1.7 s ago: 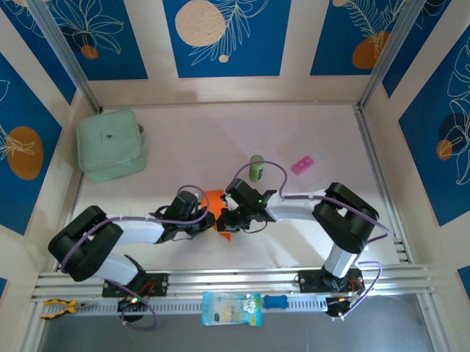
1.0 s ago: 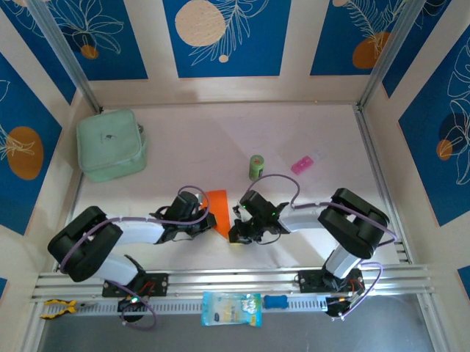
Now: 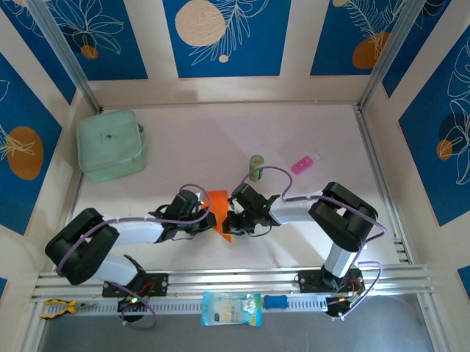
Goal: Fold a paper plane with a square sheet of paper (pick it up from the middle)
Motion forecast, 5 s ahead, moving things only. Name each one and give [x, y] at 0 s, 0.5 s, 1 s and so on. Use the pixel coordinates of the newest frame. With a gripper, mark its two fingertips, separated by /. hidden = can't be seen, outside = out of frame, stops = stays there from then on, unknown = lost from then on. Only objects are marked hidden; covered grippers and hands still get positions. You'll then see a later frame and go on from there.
robot's left gripper: [217, 218]/[217, 218] [222, 220]/[222, 220] [215, 219]/[215, 219] [207, 213]/[207, 213] [202, 209]/[202, 209] [222, 225]/[222, 225] [222, 227]/[222, 227] [210, 218]/[210, 218] [200, 213]/[200, 212] [208, 209]/[208, 209] [216, 217]/[216, 217]

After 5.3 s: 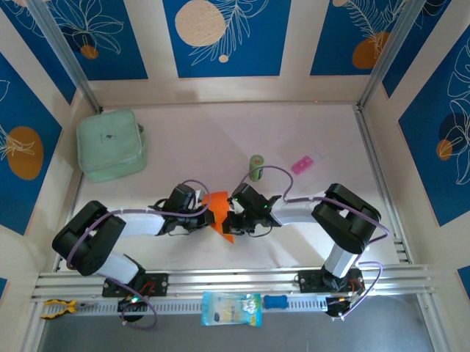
robot's left gripper: [216, 217]/[216, 217] [215, 217]/[215, 217] [215, 217]/[215, 217] [218, 218]/[218, 217] [213, 210]/[216, 210] [197, 209]/[202, 207] [197, 214]/[202, 211] [199, 216]/[204, 212] [198, 216]/[206, 212] [202, 213]/[210, 207] [213, 205]/[216, 202]
robot's right gripper: [224, 227]/[224, 227] [221, 228]/[221, 228] [234, 237]/[235, 237] [243, 231]/[246, 232] [247, 221]/[259, 223] [232, 217]/[244, 216] [231, 217]/[240, 217] [229, 215]/[233, 215] [232, 213]/[232, 213] stops

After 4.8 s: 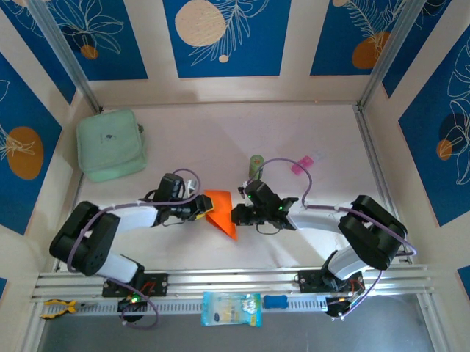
robot's right gripper: [234, 211]/[234, 211] [234, 212]/[238, 212] [232, 209]/[248, 209] [224, 219]/[237, 213] [218, 231]/[228, 221] [221, 226]/[228, 219] stops

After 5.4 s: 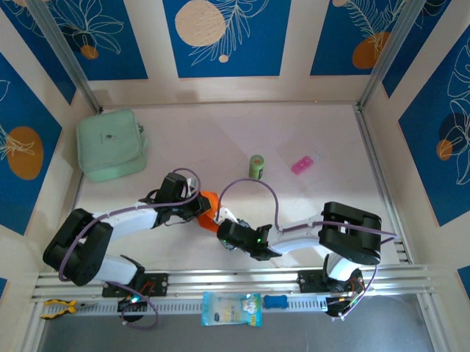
robot's left gripper: [212, 204]/[212, 204] [212, 204]/[212, 204] [203, 204]/[211, 199] [196, 204]/[204, 198] [200, 201]/[201, 201] [209, 205]/[209, 205] [218, 207]/[219, 206] [220, 205]/[220, 205] stops

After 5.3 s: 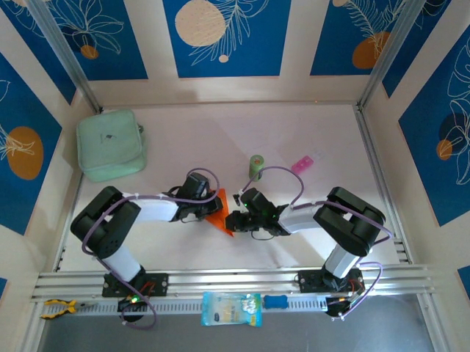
robot's right gripper: [227, 219]/[228, 219] [229, 222]/[232, 222] [231, 226]/[232, 226] [229, 221]/[233, 222] [228, 218]/[231, 218] [230, 223]/[231, 224] [230, 224]/[232, 224] [232, 224]/[234, 224] [234, 226]/[235, 226] [236, 228]/[237, 228] [237, 230]/[238, 231]

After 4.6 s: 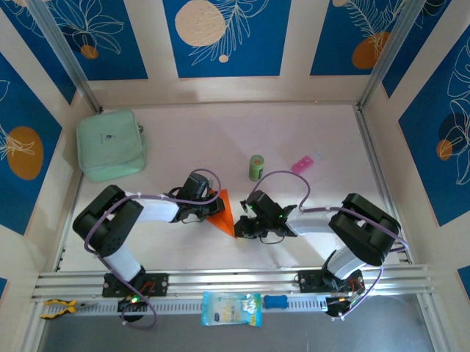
robot's right gripper: [236, 228]/[237, 228] [236, 231]/[238, 231] [239, 233]/[240, 233] [241, 235]/[242, 235] [242, 230]/[243, 231] [226, 219]/[227, 219] [229, 226]/[230, 226] [236, 234]/[237, 234] [243, 237]/[244, 237] [226, 215]/[227, 215] [229, 218]/[230, 218]

